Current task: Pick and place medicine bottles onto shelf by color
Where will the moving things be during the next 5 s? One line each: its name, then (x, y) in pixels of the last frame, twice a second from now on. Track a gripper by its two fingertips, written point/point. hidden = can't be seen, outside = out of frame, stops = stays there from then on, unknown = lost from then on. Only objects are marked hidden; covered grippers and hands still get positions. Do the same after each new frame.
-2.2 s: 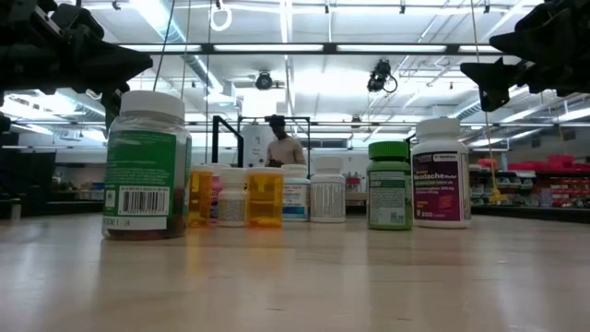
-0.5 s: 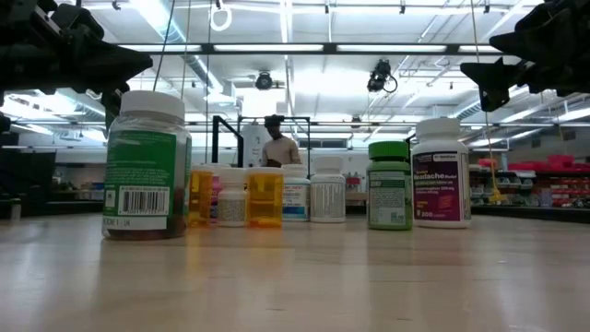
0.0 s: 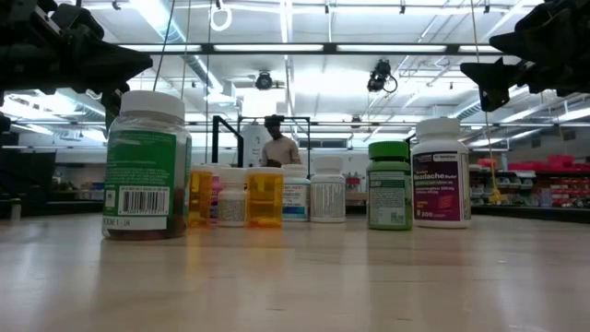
robot's left gripper: (151, 63)/(149, 60) (151, 63)/(149, 60) (151, 63)/(149, 60) (151, 63)/(149, 60) (154, 54)/(152, 51) (155, 42)/(153, 40) (158, 48)/(158, 47) (163, 70)/(161, 63) (158, 72)/(153, 53) (143, 79)/(138, 64) (139, 91)/(131, 73)

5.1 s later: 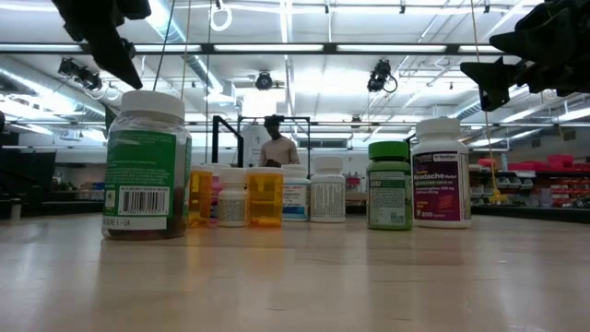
robot's left gripper: (141, 87)/(133, 68) (142, 84)/(133, 66) (145, 90)/(137, 74) (152, 119)/(143, 105) (163, 147)/(156, 138) (167, 152)/(163, 139) (164, 146)/(160, 135) (165, 138)/(161, 130) (166, 124)/(161, 115) (177, 93)/(174, 80) (215, 77)/(213, 65)

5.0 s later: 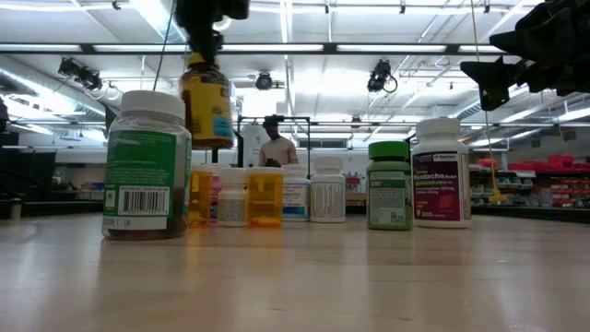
yellow supplement bottle: (206, 103) (226, 121) (245, 138) (265, 155) (263, 157) stops
robot's left gripper: (215, 77)/(213, 65) (265, 96)/(262, 89) (273, 125)/(274, 122) (268, 133)/(270, 131) (267, 136)/(269, 135) (264, 135)/(264, 137) (274, 129)/(274, 135) (290, 90)/(289, 87) (254, 39)/(246, 20) (190, 32)/(182, 16) (155, 20)/(143, 5)

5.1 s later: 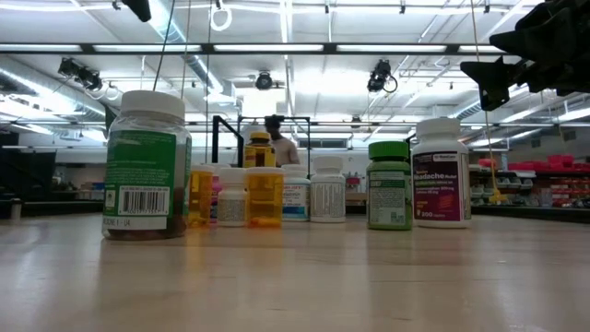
green-labelled gummy bottle with white cap: (147, 167) (147, 167) (147, 167) (147, 167) (147, 167) (147, 167) (147, 167) (147, 167) (151, 166) (157, 167) (163, 167)
robot's left gripper: (148, 22)/(134, 7) (137, 38)/(109, 21) (130, 41)/(110, 26) (126, 53)/(100, 40) (102, 81)/(73, 76) (86, 102)/(64, 96) (106, 107)/(79, 89) (144, 121)/(114, 93) (155, 147)/(118, 124) (174, 149)/(142, 127) (177, 147)/(150, 130)

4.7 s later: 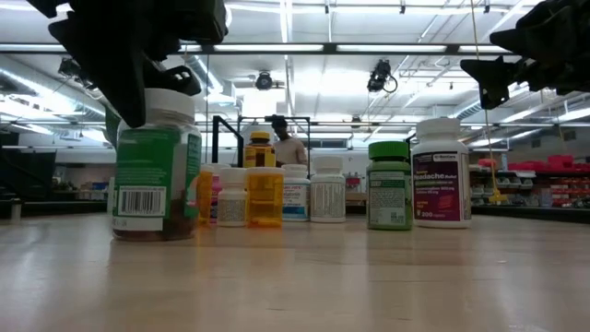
green-labelled gummy bottle with white cap: (159, 167) (169, 162) (190, 147) (198, 169) (206, 170) (205, 169) (208, 162) (226, 127) (262, 83) (272, 99) (281, 119)
robot's left gripper: (175, 150)/(144, 130) (177, 145)/(151, 126) (198, 121)/(180, 100) (207, 105)/(193, 87) (219, 117)/(196, 82) (218, 167)/(188, 148) (224, 165)/(201, 150) (232, 145)/(211, 128) (275, 77)/(264, 54) (279, 100)/(276, 91) (292, 113)/(292, 107)

